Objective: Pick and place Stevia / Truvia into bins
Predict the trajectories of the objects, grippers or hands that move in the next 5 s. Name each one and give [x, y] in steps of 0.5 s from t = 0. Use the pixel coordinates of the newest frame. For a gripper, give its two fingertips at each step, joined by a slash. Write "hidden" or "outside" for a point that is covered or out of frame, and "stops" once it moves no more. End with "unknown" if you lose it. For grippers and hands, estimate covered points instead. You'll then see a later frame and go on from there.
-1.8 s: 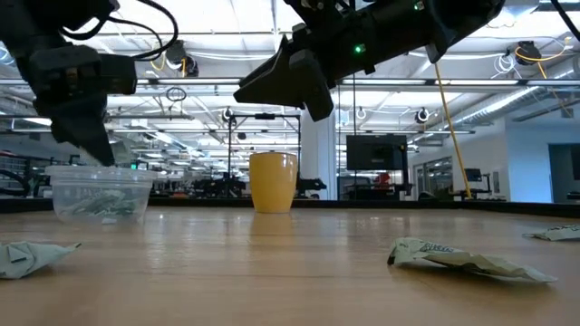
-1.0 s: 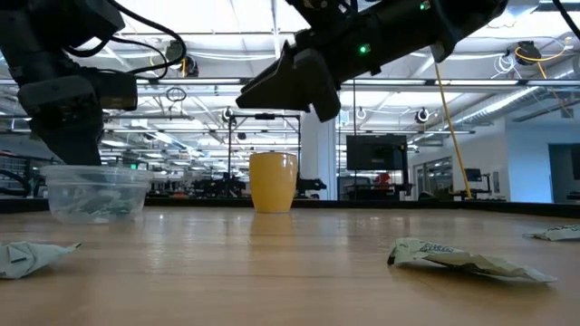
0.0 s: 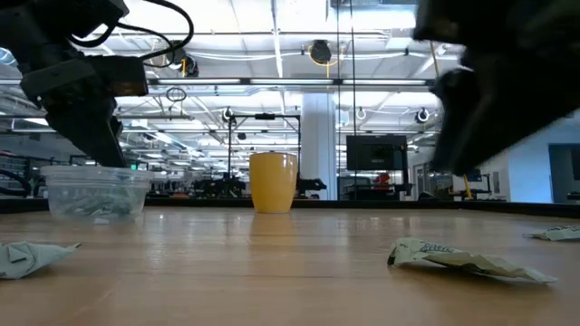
pale green sweetener packet: [560, 234] [560, 234] [562, 230] [497, 208] [386, 157] [276, 106] [254, 98] [254, 97] [254, 93] [254, 88] [253, 83]
robot's left gripper: [127, 177]/[123, 172] [162, 127]/[159, 116] [176, 102]/[172, 88] [178, 102]/[175, 89] [211, 66]/[203, 61] [236, 90]/[231, 89] [241, 85]/[230, 81] [245, 87]/[239, 83] [248, 79]/[241, 73] [251, 69]/[245, 64] [249, 65]/[248, 64]
robot's right gripper: [457, 166]/[438, 163] outside/[562, 192] outside [496, 203]/[495, 202] [288, 82]/[288, 83] [248, 100]/[248, 100] [245, 106]/[245, 106] [243, 99]/[243, 99] [241, 93]/[241, 93] [238, 81]/[238, 81] [237, 76]/[237, 78]

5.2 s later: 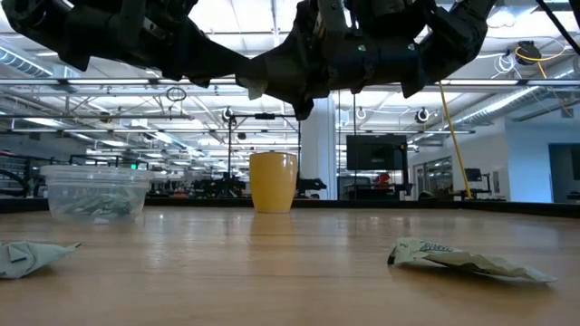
clear plastic tub: [98, 194] [93, 194] [85, 194] stops
pale green sweetener packet: [100, 197] [95, 198] [88, 200] stops
pale green sweetener packet: [253, 81] [207, 117] [136, 157] [106, 171] [92, 192] stops
pale green sweetener packet: [466, 260] [466, 260] [466, 260] [466, 260] [466, 260] [466, 260] [466, 260] [460, 260] [407, 237] [280, 126] [245, 92]
robot's left gripper: [249, 66]/[249, 65] [225, 115]/[224, 114] [142, 146]/[141, 146] [101, 162]/[99, 161] [120, 163]/[109, 160] [132, 154]/[117, 151] [139, 146]/[125, 141] [140, 146]/[126, 141] [141, 145]/[127, 140] [193, 63]/[180, 43] [232, 94]/[233, 78]
robot's right gripper: [237, 75]/[238, 82] [262, 139]/[264, 149] [268, 151]/[270, 159] [263, 143]/[266, 153] [274, 137]/[271, 151] [435, 167]/[390, 185] [452, 208]/[410, 210] [427, 240]/[389, 237] [405, 267]/[387, 261] [271, 118]/[271, 118] [252, 95]/[252, 94]

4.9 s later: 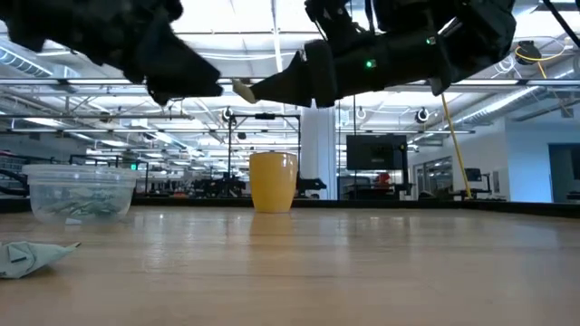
pale green sweetener packet: [246, 91] [243, 94] [240, 97] [239, 100] [211, 102] [110, 147] [80, 186] [80, 194] stops
robot's left gripper: [221, 91]/[217, 78] [247, 96]/[249, 72] [250, 107]/[250, 88] [251, 97]/[251, 96] [220, 103]/[220, 103] [96, 155]/[96, 155] [82, 188]/[80, 187] [84, 169]/[82, 167] [127, 91]/[123, 83] [98, 62]/[82, 47] [63, 149]/outside
robot's right gripper: [252, 94]/[252, 94] [252, 93]/[252, 93] [251, 91]/[251, 91] [250, 92]/[252, 88] [247, 59]/[252, 52] [259, 64]/[265, 58] [255, 59]/[259, 54] [255, 59]/[259, 54] [261, 31]/[251, 37] [261, 36]/[252, 43] [261, 36]/[252, 43]

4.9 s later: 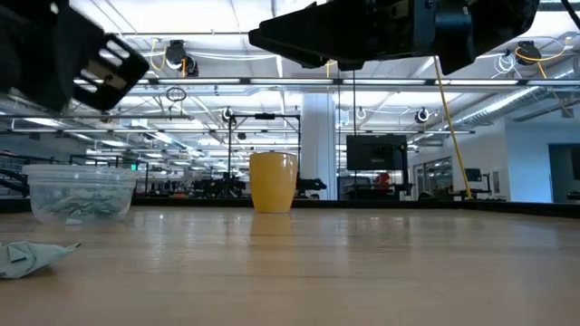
pale green sweetener packet: [29, 259] [13, 237] [35, 221] [54, 169] [72, 168] [80, 189] stops
robot's left gripper: [60, 105]/[14, 88] [59, 251]/outside [57, 232]/[54, 232] [84, 156]/[84, 156] [87, 130]/[86, 130] [89, 139]/[82, 142] [31, 134]/[21, 136] [76, 83]/[75, 80] outside [120, 53]/[112, 42] [128, 85]/[121, 76]
robot's right gripper: [261, 36]/[252, 43] [261, 35]/[251, 42] [261, 36]/[252, 43] [262, 39]/[252, 46] [262, 40]/[252, 45] [262, 39]/[252, 45] [292, 49]/[288, 49] [390, 51]/[384, 62] [464, 13]/[446, 33] [479, 2]/[458, 22] [479, 5]/[458, 23]

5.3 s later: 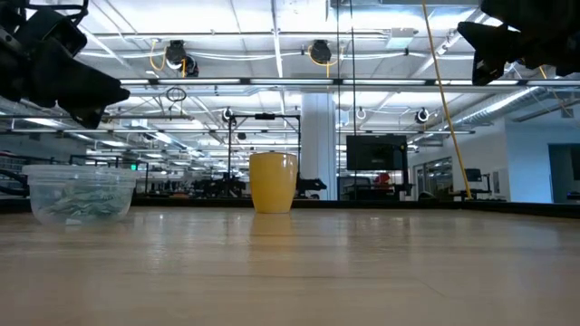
robot's right gripper: [478, 19]/[457, 36] [479, 33]/[458, 49] stops

